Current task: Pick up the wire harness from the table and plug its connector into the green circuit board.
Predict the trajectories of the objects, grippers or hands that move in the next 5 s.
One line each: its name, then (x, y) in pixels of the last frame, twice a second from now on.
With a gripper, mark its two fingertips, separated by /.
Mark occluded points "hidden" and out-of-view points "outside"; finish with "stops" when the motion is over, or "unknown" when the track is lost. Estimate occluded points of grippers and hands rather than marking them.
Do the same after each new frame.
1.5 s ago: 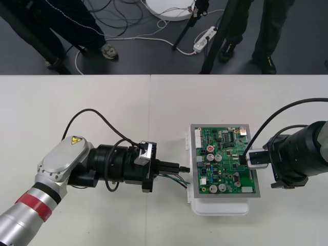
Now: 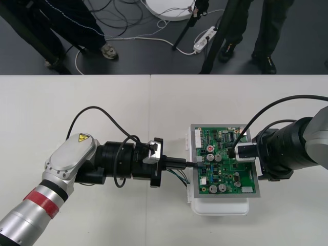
robot's left gripper: (182, 168)/(182, 167) (182, 168)/(182, 167) (183, 168)/(183, 167) (183, 167)/(183, 166) (183, 167)/(183, 166) (184, 168)/(184, 167) (185, 169)/(185, 168) (186, 169)/(186, 168) (188, 169)/(188, 168) (188, 169)/(188, 168) (188, 176)/(188, 159)

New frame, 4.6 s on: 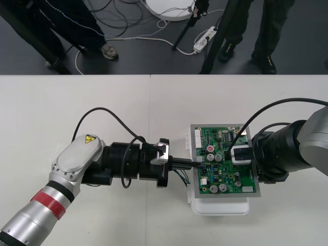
robot's left gripper: (188, 169)/(188, 168) (186, 178)/(186, 155) (165, 179)/(166, 146) (130, 168)/(130, 137) (91, 174)/(97, 140) (62, 168)/(69, 129) (30, 164)/(46, 124) (26, 163)/(43, 122) stops
robot's right gripper: (256, 176)/(250, 144) (256, 178)/(250, 146) (278, 172)/(268, 140) (300, 173)/(288, 137) (307, 160)/(293, 121) (315, 167)/(298, 125) (301, 173)/(286, 131) (301, 180)/(283, 137) (301, 175)/(285, 132) (299, 172)/(284, 128) (300, 172)/(285, 127)

